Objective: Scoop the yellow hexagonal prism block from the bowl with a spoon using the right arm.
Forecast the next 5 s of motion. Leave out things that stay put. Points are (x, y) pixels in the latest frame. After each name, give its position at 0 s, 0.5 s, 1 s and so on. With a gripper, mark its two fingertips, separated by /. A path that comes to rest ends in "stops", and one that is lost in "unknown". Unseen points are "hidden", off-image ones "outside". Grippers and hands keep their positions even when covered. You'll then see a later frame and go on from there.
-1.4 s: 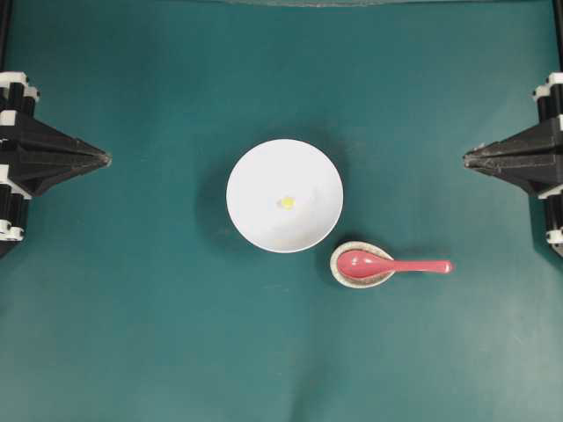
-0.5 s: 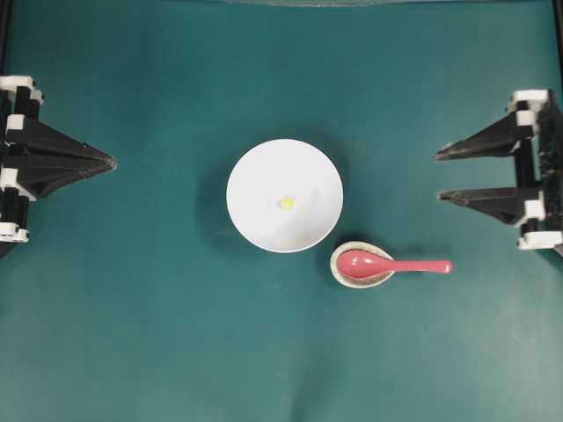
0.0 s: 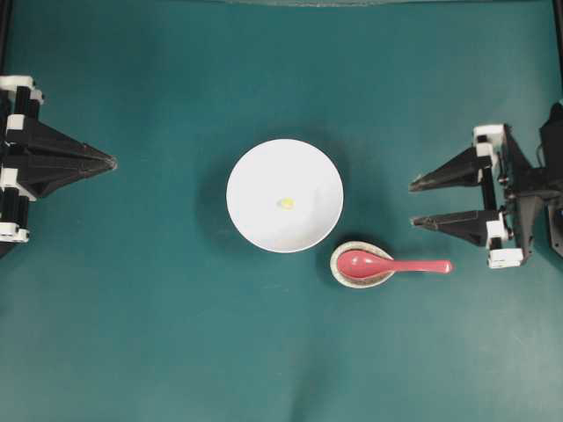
red spoon: (389, 265) (389, 265) (389, 265) (389, 265) (389, 265) (389, 265) (389, 265) (389, 265) (389, 266) (383, 253) (367, 226)
robot's right gripper: (422, 233)/(416, 178) (412, 261)/(406, 209) (409, 282)/(405, 232) (407, 289)/(403, 240) (410, 289)/(406, 241) (409, 285)/(407, 238) (408, 284)/(406, 242) (408, 283)/(406, 246) (407, 280)/(405, 250) (409, 276)/(407, 244) (380, 242)/(379, 210)

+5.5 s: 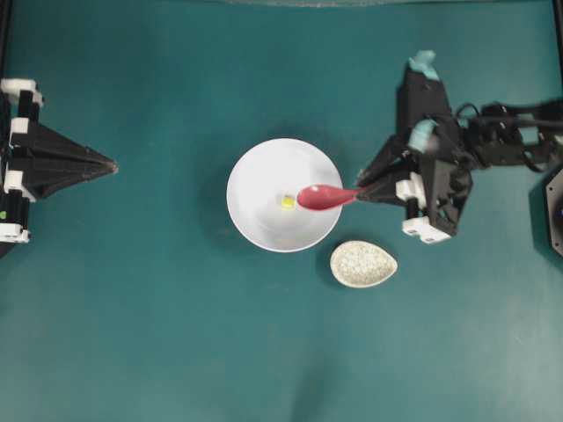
red spoon: (347, 194) (332, 190) (324, 192) (320, 197) (318, 199) (304, 195) (291, 190) (280, 175) (283, 171) stops
yellow hexagonal block: (288, 203) (288, 203) (288, 203) (287, 203) (284, 202) (270, 194) (257, 187) (242, 171) (239, 166) (240, 166) (244, 167)
robot's right gripper: (361, 204)/(362, 173) (342, 203)/(342, 173) (331, 200)/(331, 170) (331, 208)/(332, 178) (327, 211)/(328, 182) (305, 205)/(307, 176) (291, 199)/(293, 170) (282, 184)/(284, 153) (287, 180)/(289, 149) stops

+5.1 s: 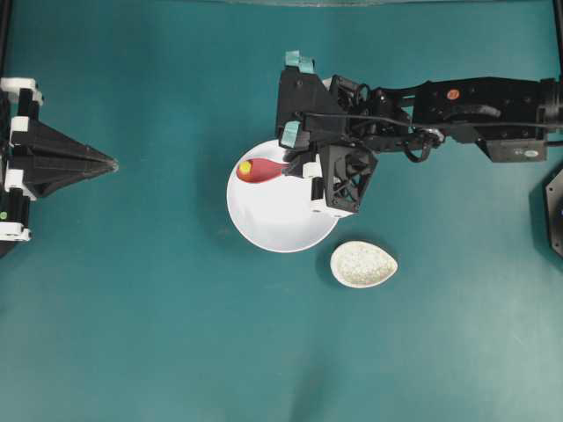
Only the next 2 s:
red spoon: (281, 169) (276, 164) (281, 151) (332, 144) (348, 140)
yellow hexagonal block: (245, 167) (238, 162) (245, 149) (297, 142) (314, 136)
robot's right gripper: (285, 180)/(287, 150) (284, 176)/(286, 144) (299, 169)/(300, 133) (359, 162)/(359, 124) (374, 160)/(374, 120)

